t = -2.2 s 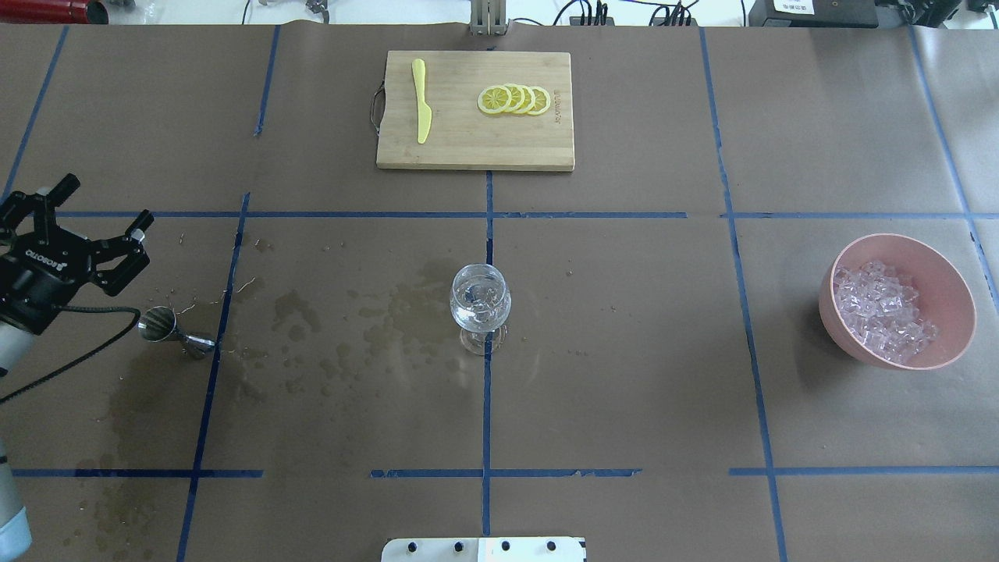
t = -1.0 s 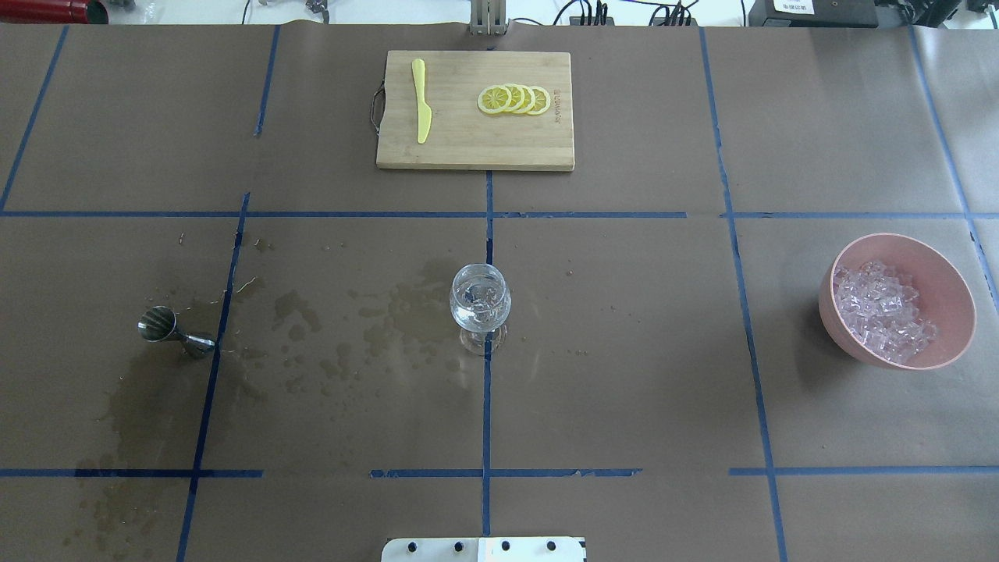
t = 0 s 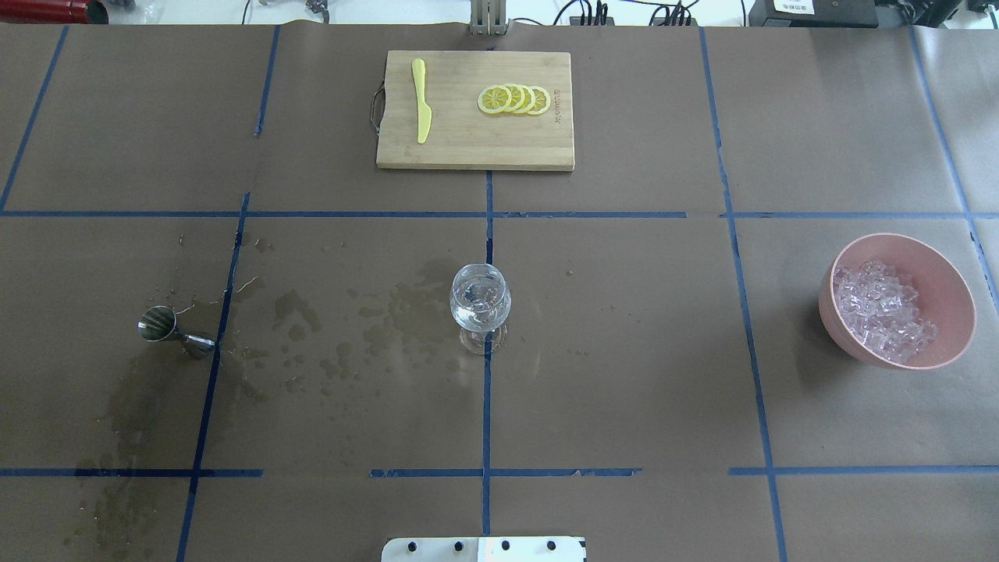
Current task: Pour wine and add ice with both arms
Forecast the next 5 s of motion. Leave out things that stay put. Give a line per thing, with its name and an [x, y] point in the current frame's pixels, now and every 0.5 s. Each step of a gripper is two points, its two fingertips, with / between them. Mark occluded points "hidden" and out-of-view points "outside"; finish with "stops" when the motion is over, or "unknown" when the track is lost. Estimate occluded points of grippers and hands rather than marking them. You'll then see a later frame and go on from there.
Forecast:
clear ice cube: [876, 309] [876, 309] [876, 309] [876, 309] [876, 309] [876, 309] [876, 304] [867, 280] [799, 232] [610, 225] [483, 243]
robot's right gripper: outside outside [947, 242]/outside [894, 287]/[949, 280] [879, 305]/[918, 298] [875, 314]/[908, 308] [878, 313]/[892, 311] [871, 290]/[884, 287] [799, 239]/[813, 237] [632, 234]/[647, 234] [522, 256]/[538, 256]

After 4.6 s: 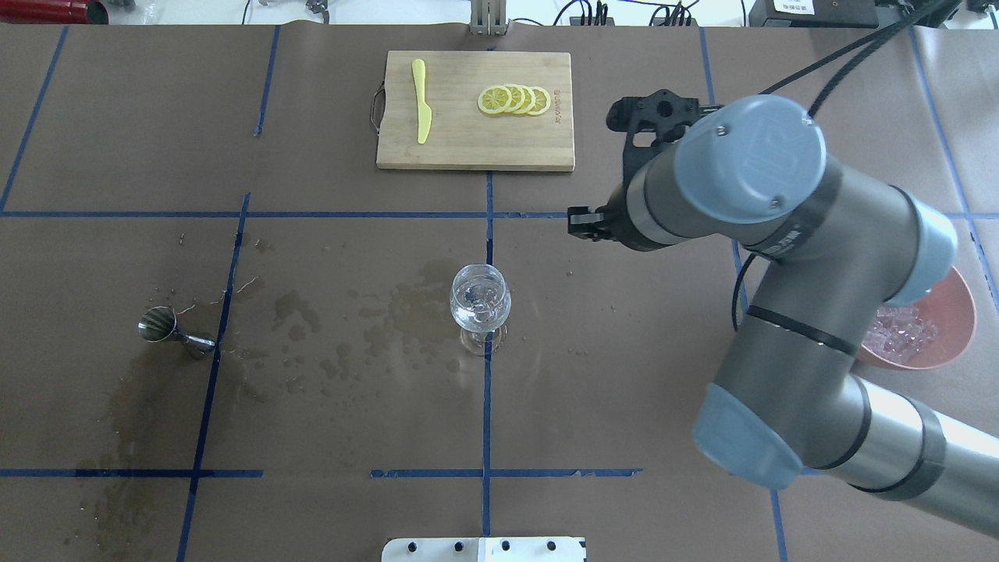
clear ice cube: [573, 225] [481, 244] hidden hidden hidden hidden hidden [479, 298] stops
robot's right gripper: [603, 237]/[618, 237] [508, 259]/[524, 260] [472, 276]/[489, 277] [470, 292]/[487, 293] [465, 294]/[489, 294] [465, 294]/[490, 294] [484, 278]/[538, 277] [607, 233]/[681, 219] [789, 202]/[856, 176] outside outside

